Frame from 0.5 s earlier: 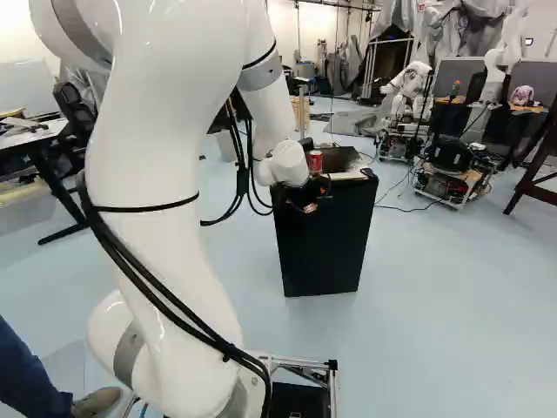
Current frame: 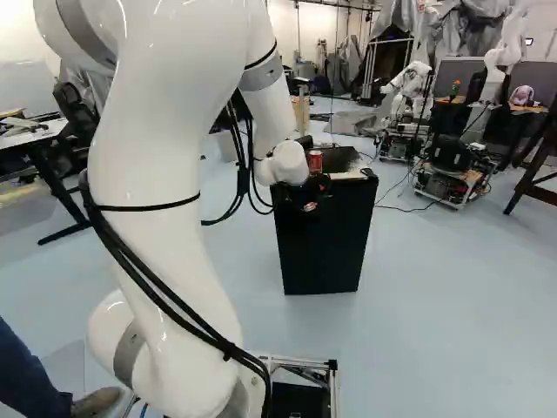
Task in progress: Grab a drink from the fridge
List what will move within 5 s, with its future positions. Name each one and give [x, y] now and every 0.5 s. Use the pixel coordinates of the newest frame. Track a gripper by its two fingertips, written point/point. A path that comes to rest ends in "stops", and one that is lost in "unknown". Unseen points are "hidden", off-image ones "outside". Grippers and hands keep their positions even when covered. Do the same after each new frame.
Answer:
red soda can: [315, 163] [315, 163] [315, 163] [315, 163] [315, 163] [315, 163] [315, 163] [314, 163] [312, 161] [310, 160] [310, 152]
black robot gripper: [298, 179]/[328, 177] [296, 182]/[326, 179] [294, 185]/[325, 181] [295, 177]/[328, 176] [301, 164]/[335, 166] [301, 164]/[334, 166] [300, 164]/[331, 167] [301, 161]/[329, 163] [303, 160]/[321, 162] [303, 159]/[318, 160] [303, 152]/[318, 154]

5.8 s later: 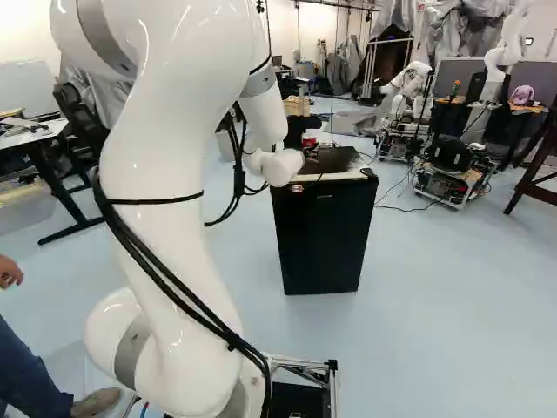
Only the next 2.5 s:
red soda can: [309, 149] [299, 155] [288, 161] [278, 169] [270, 182] [261, 194]
black robot gripper: [302, 149]/[317, 151] [291, 155]/[307, 157] [281, 161]/[298, 162] [271, 168]/[289, 170] [261, 180]/[281, 182] [252, 193]/[273, 194]

